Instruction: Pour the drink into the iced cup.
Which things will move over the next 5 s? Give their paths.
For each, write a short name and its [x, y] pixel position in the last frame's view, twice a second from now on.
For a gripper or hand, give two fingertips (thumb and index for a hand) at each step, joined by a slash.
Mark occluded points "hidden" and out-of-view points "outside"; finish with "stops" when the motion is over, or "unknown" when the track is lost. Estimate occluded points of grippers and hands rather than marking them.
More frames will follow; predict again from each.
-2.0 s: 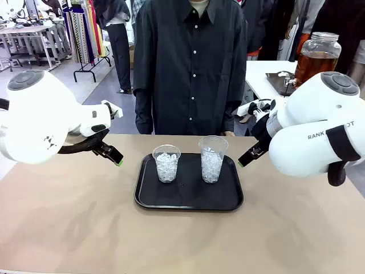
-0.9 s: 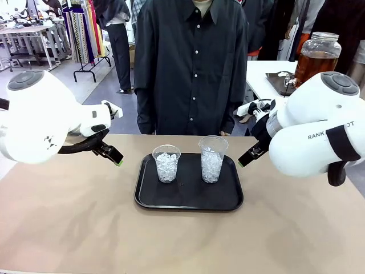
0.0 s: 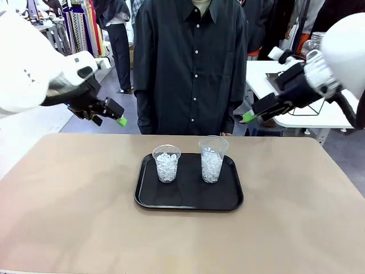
hand on the left: outside outside [157, 135]/[155, 139] [158, 134]/[155, 139] [161, 133]/[158, 138] [164, 134]/[161, 138] [165, 134]/[162, 138] [165, 134]/[162, 138] [165, 131]/[162, 134] [160, 131]/[157, 132] outside
hand on the right: [222, 135]/[225, 138] [220, 135]/[226, 139] [218, 134]/[228, 138] [221, 134]/[231, 136] [228, 134]/[231, 136] [228, 132]/[232, 134] [226, 120]/[227, 123] [224, 107]/[222, 112] [188, 121]/[176, 132] [183, 132]/[171, 145] [181, 129]/[169, 143]
robot's left gripper: [124, 123]/[102, 123] [117, 116]/[99, 126] [117, 117]/[98, 127] [108, 106]/[93, 123] [95, 101]/[90, 125] [95, 104]/[95, 130] [97, 95]/[98, 121] stops
robot's right gripper: [262, 120]/[245, 119] [264, 121]/[253, 111] [266, 125]/[254, 115] [267, 124]/[259, 105] [269, 121]/[271, 92] [267, 127]/[270, 98] [266, 118]/[269, 90] stops

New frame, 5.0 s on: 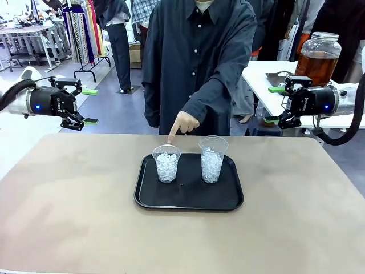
hand on the right: [181, 129]/[169, 143] [183, 131]/[171, 145] [183, 131]/[171, 145] [183, 130]/[171, 145] [182, 130]/[171, 144] [183, 129]/[171, 143] [183, 128]/[171, 142] [184, 128]/[172, 143] [184, 128]/[173, 143] [184, 128]/[172, 143] [188, 127]/[178, 140]
robot's left gripper: [97, 95]/[98, 121] [96, 101]/[101, 119] [96, 106]/[102, 121] [96, 112]/[104, 119] [101, 135]/[110, 127] [102, 138]/[110, 128] [107, 145]/[114, 131] [119, 160]/[125, 142] [127, 163]/[130, 146] [127, 163]/[131, 147] [136, 167]/[139, 151]

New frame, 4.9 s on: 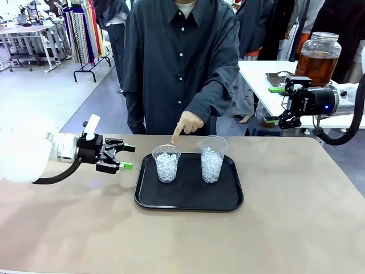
short clear plastic cup with ice: [167, 163] [167, 163] [167, 163] [167, 163] [167, 163] [167, 163] [167, 163] [167, 163] [167, 162] [168, 152] [168, 125]
hand on the right: [184, 128]/[173, 143] [201, 120]/[196, 129] outside outside outside outside outside outside outside [209, 128]/[216, 136] [211, 134]/[217, 138]
robot's left gripper: [133, 167]/[136, 150] [144, 169]/[146, 153] [149, 173]/[151, 158] [153, 173]/[156, 158] [159, 172]/[161, 156] [163, 172]/[164, 156] [167, 171]/[169, 156] [171, 172]/[172, 157] [172, 171]/[173, 159] [173, 162]/[174, 150] [175, 129]/[174, 119]

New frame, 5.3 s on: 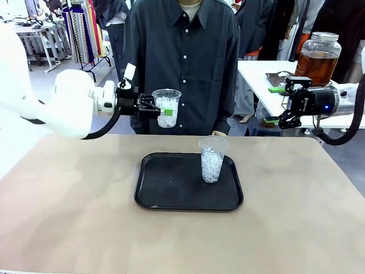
short clear plastic cup with ice: [167, 107] [165, 107] [165, 107] [165, 107] [165, 107] [165, 107] [166, 106] [168, 104] [170, 104] [171, 103] [178, 101]
hand on the right: [213, 134]/[218, 138] [217, 130]/[225, 136] [193, 96]/[202, 108] [162, 89]/[173, 98] [158, 91]/[165, 95] [159, 91]/[166, 96] [160, 90]/[167, 95] [163, 89]/[169, 93] [165, 88]/[167, 91] [167, 87]/[166, 89] [175, 86]/[173, 88]
robot's left gripper: [172, 112]/[171, 103] [170, 111]/[169, 103] [171, 111]/[169, 103] [171, 111]/[169, 103] [171, 111]/[169, 103] [171, 111]/[169, 102] [170, 111]/[169, 102] [155, 120]/[154, 111] [131, 138]/[132, 125] [119, 149]/[122, 135] [119, 149]/[123, 135]

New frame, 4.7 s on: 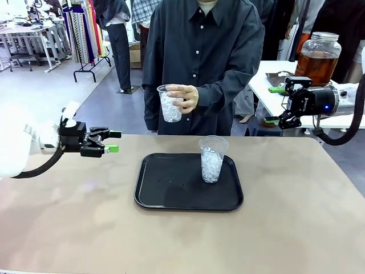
short clear plastic cup with ice: [171, 103] [182, 100] [237, 99] [258, 100] [278, 100] [280, 99] [279, 98] [278, 97] [276, 97] [273, 96] [270, 95]
hand on the left: outside [160, 133]/[157, 138] [200, 119]/[196, 123] [247, 95]/[246, 96] [294, 72]/[297, 69] [296, 72]/[298, 68] [298, 73]/[301, 69] [299, 73]/[302, 70] [297, 71]/[301, 69] [295, 66]/[299, 67] [292, 62]/[298, 65]
hand on the right: [167, 87]/[165, 88] [180, 86]/[179, 88] [227, 88]/[246, 90] [249, 90]/[264, 90] [270, 92]/[281, 89] [271, 92]/[283, 88] [270, 91]/[281, 88] [270, 91]/[281, 87] outside outside outside

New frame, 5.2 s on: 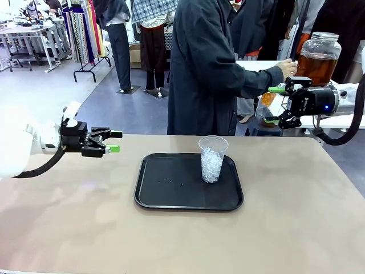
short clear plastic cup with ice: [269, 95] [270, 73] [284, 69] [290, 71] stops
hand on the left: [291, 60]/[297, 64] [247, 110]/[245, 118] [224, 135]/[220, 139] outside outside outside outside outside outside [188, 102]/[193, 109] [205, 117]/[213, 131]
hand on the right: outside [268, 68]/[276, 62] [286, 65]/[288, 57] [293, 69]/[294, 61] [281, 73]/[282, 67] [261, 91]/[260, 91] [242, 115]/[240, 120] [232, 125]/[230, 129] [228, 130]/[230, 133] [228, 134]/[232, 135] [233, 134]/[237, 135]

